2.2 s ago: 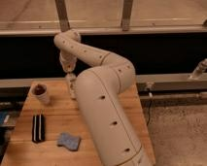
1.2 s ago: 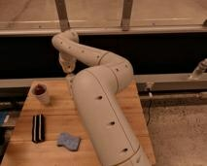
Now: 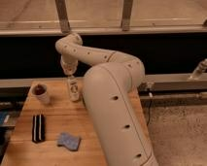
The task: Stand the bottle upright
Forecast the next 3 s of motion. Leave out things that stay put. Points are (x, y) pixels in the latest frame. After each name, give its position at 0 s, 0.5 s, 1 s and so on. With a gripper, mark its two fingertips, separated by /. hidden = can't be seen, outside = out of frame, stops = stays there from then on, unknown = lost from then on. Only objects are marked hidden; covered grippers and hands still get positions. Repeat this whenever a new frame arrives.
robot's right gripper: (66, 75)/(72, 74) (66, 74)/(73, 73) (66, 74)/(73, 72) (67, 75)/(74, 73) (65, 77)/(78, 74) (62, 78)/(79, 74) (62, 78)/(79, 74)

